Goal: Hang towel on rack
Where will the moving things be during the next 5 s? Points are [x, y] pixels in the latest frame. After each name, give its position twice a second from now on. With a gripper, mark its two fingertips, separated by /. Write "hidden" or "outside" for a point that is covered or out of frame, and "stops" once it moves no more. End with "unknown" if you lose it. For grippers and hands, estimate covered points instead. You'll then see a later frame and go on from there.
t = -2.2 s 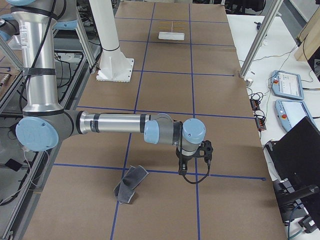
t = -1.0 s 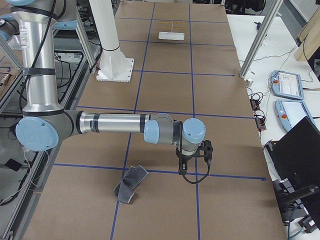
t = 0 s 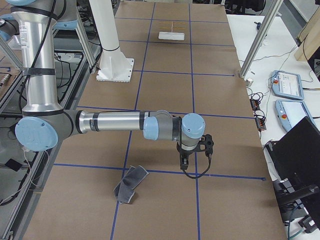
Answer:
gray towel: [130, 184] [130, 184] [130, 184] [130, 184] [130, 184] [130, 184] [130, 184] [132, 184] [143, 173] [170, 145] [196, 117]
robot's left gripper: outside outside outside outside outside outside outside outside outside outside/[198, 3] [199, 16]/[202, 20]
robot's right gripper: [183, 148]/[183, 165] [175, 152]/[174, 170] [155, 165]/[153, 183] [144, 175]/[142, 193] [133, 179]/[130, 198] [128, 182]/[125, 199] [127, 184]/[125, 198] [129, 187]/[129, 188] [152, 167]/[152, 167] [187, 140]/[187, 140] [207, 106]/[207, 107]

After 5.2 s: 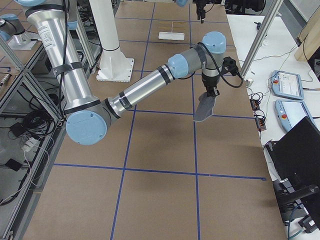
gray towel: [205, 107] [194, 80] [188, 67] [184, 61] [181, 57] [180, 55] [179, 55] [179, 55] [180, 56] [182, 58] [185, 46]
robot's left gripper: [199, 21]/[202, 24] [197, 31]/[203, 32] [193, 38]/[201, 39] [188, 44]/[197, 44] [187, 46]/[196, 46] [186, 49]/[195, 48] [185, 51]/[193, 50] [187, 52]/[189, 52] [188, 52]/[189, 52] [189, 52]/[190, 52] [191, 44]/[191, 44]
robot's right gripper: [209, 94]/[209, 94] [200, 66]/[200, 66] [184, 55]/[184, 55] [183, 50]/[183, 50] [182, 46]/[182, 47] [181, 44]/[182, 44] [182, 44]/[182, 44] [181, 44]/[182, 44] [180, 44]/[180, 44] [172, 45]/[177, 50] [172, 62]/[178, 69]

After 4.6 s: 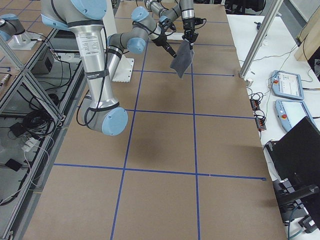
gray towel: [182, 59] [185, 42] [186, 29] [184, 24] [178, 24] [173, 24] [171, 25] [171, 24] [172, 23] [172, 25] [172, 27]
robot's left gripper: [190, 51]/[190, 51] [190, 40]/[191, 40] [192, 24]/[192, 24] [190, 16]/[190, 16] [183, 14]/[183, 14] [178, 16]/[179, 16] [175, 16]/[176, 16] [174, 16]/[174, 16] [174, 15]/[174, 15] [174, 15]/[175, 15] [173, 14]/[180, 14]
robot's right gripper: [170, 47]/[176, 53] [173, 68]/[180, 75] [178, 88]/[184, 97] [179, 98]/[181, 111] stops

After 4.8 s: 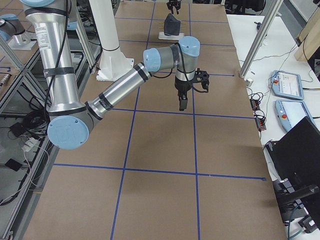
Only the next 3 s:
robot's left gripper: [173, 15]/[177, 15] [174, 14]/[181, 15] [180, 7]/[184, 10] outside/[185, 2] outside/[184, 2] outside/[183, 3] outside
robot's right gripper: [180, 97]/[181, 110] [179, 98]/[181, 112] [177, 105]/[178, 119] [176, 120]/[175, 135] [180, 137]/[180, 154] [180, 149]/[180, 167] [179, 151]/[179, 168]

